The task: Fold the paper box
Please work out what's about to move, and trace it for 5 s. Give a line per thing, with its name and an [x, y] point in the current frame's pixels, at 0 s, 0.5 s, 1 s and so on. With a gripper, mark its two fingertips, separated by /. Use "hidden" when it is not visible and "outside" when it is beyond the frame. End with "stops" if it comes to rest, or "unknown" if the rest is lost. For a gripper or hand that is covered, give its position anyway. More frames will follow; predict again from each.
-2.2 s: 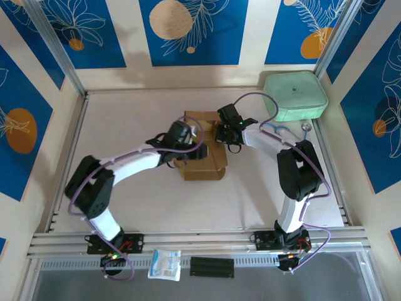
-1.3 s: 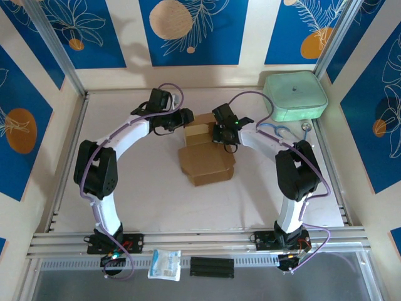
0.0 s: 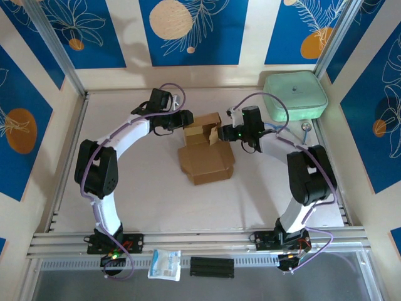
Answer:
brown cardboard box: [206, 149] [206, 147] [203, 144] [205, 140] [215, 132] [207, 138] [200, 144] [200, 144] [199, 144] [198, 145] [196, 145]
robot's left gripper: [183, 124]/[193, 121] [181, 124]/[191, 121] [179, 124]/[189, 120] [162, 118]/[181, 115] [125, 121]/[150, 126] [133, 137]/[156, 141] [139, 134]/[161, 137] [160, 141]/[177, 143] [165, 151]/[182, 154] stops
robot's right gripper: [220, 131]/[229, 128] [211, 126]/[216, 123] [212, 122]/[215, 120] [211, 122]/[212, 122] [194, 126]/[193, 125] [181, 163]/[178, 160] [183, 154]/[180, 142] [218, 153]/[230, 155] [207, 168]/[217, 170] [216, 169]/[216, 169] [213, 172]/[217, 171]

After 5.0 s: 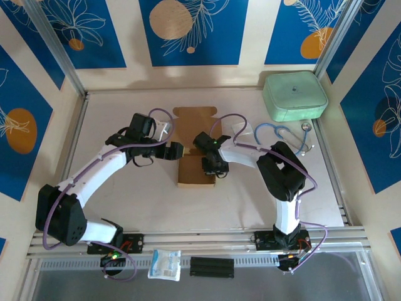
brown cardboard box: [196, 145] [193, 147] [190, 149] [190, 149] [191, 149] [190, 150] [189, 146] [191, 134] [191, 137] [191, 138] [188, 141]
robot's left gripper: [164, 149]/[182, 152] [164, 148]/[182, 151] [159, 128]/[177, 130] [159, 111]/[174, 112] [160, 129]/[175, 128] [167, 130]/[170, 130] [170, 121]/[170, 121] [173, 118]/[173, 118] [173, 113]/[173, 113] [174, 114]/[174, 114] [163, 106]/[173, 109]
robot's right gripper: [213, 172]/[217, 171] [213, 164]/[219, 164] [208, 166]/[215, 165] [214, 119]/[233, 122] [207, 121]/[220, 123] [210, 129]/[213, 130] [203, 123]/[211, 124] [212, 126]/[229, 124] [217, 127]/[226, 126] [217, 123]/[217, 123] [211, 123]/[212, 123]

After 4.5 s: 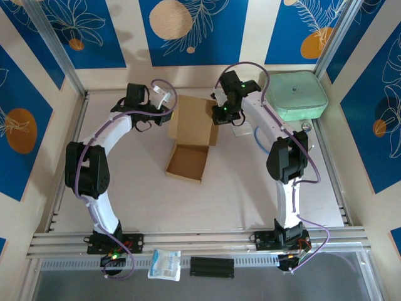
brown cardboard box: [191, 138] [188, 141] [187, 144] [189, 142] [189, 132] [191, 129] [191, 132] [192, 137] [190, 137] [187, 146] [184, 158]
robot's left gripper: [174, 114]/[174, 114] [163, 106]/[173, 109] [157, 123]/[167, 126] [163, 130]/[166, 131] [165, 118]/[166, 118] [170, 111]/[171, 111] [172, 121]/[173, 121] [173, 122]/[174, 122] [176, 124]/[177, 123] [172, 145]/[179, 142] [161, 163]/[175, 159]
robot's right gripper: [217, 124]/[218, 123] [212, 123]/[212, 123] [207, 124]/[207, 124] [206, 120]/[206, 119] [205, 112]/[206, 112] [206, 108]/[207, 108] [207, 118]/[207, 118] [208, 124]/[208, 123] [209, 132]/[209, 132] [206, 138]/[206, 138] [202, 152]/[202, 151]

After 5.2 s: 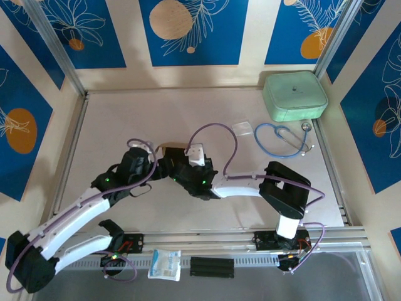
brown cardboard box: [182, 159] [184, 154] [195, 155] [199, 156] [199, 157] [200, 160] [201, 159] [201, 157] [197, 159] [197, 160] [200, 158]
robot's left gripper: [157, 166]/[171, 163] [141, 142]/[158, 139] [163, 147]/[176, 145] [168, 147]/[178, 146] [169, 149]/[178, 147] [170, 160]/[179, 158] [169, 167]/[183, 165] [171, 140]/[186, 140] [183, 156]/[192, 154] [165, 152]/[178, 146] [178, 154]/[188, 147]
robot's right gripper: [202, 155]/[202, 154] [202, 169]/[206, 168] [196, 173]/[206, 168] [189, 183]/[209, 170] [198, 165]/[219, 162] [206, 162]/[221, 170] [212, 155]/[223, 157] [212, 152]/[230, 154] [207, 157]/[219, 161] [209, 158]/[214, 161] [213, 157]/[217, 160]

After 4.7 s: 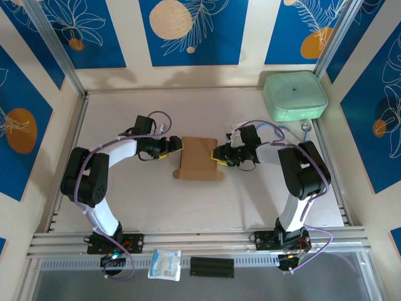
brown cardboard box: [199, 159] [200, 158] [202, 156] [194, 150] [186, 144] [188, 142] [190, 140] [195, 155] [199, 166] [196, 167] [195, 167]
robot's left gripper: [170, 154]/[183, 148] [181, 154]/[190, 147] [195, 155]/[201, 150] [189, 150]/[195, 145] [178, 143]/[184, 136] [176, 139]/[181, 131] [170, 136]/[179, 124] [128, 120]/[147, 122] [137, 136]/[155, 140] [144, 142]/[161, 146] [152, 146]/[167, 150]
robot's right gripper: [212, 157]/[216, 160] [216, 156]/[219, 159] [216, 155]/[219, 158] [216, 142]/[230, 147] [183, 170]/[189, 147] [183, 148]/[187, 133] [190, 145]/[192, 136] [201, 149]/[202, 139] [198, 168]/[197, 156] [194, 169]/[194, 149] [198, 151]/[209, 133]

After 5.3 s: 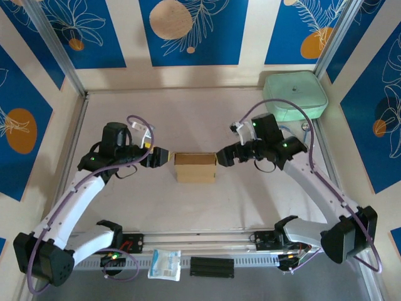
robot's left gripper: [154, 147]/[168, 153] [160, 150]/[175, 154] [169, 154]/[175, 156] [173, 157]/[178, 158] [174, 158]/[179, 159] [174, 157]/[179, 158] [175, 156]/[183, 157] [176, 158]/[183, 159] [176, 158]/[183, 159] [167, 157]/[179, 159] [164, 152]/[174, 154]
robot's right gripper: [218, 157]/[234, 149] [221, 162]/[229, 157] [218, 159]/[222, 156] [217, 154]/[220, 153] [215, 154]/[221, 152] [220, 154]/[222, 154] [220, 155]/[220, 155] [219, 153]/[220, 153] [219, 151]/[219, 151] stops

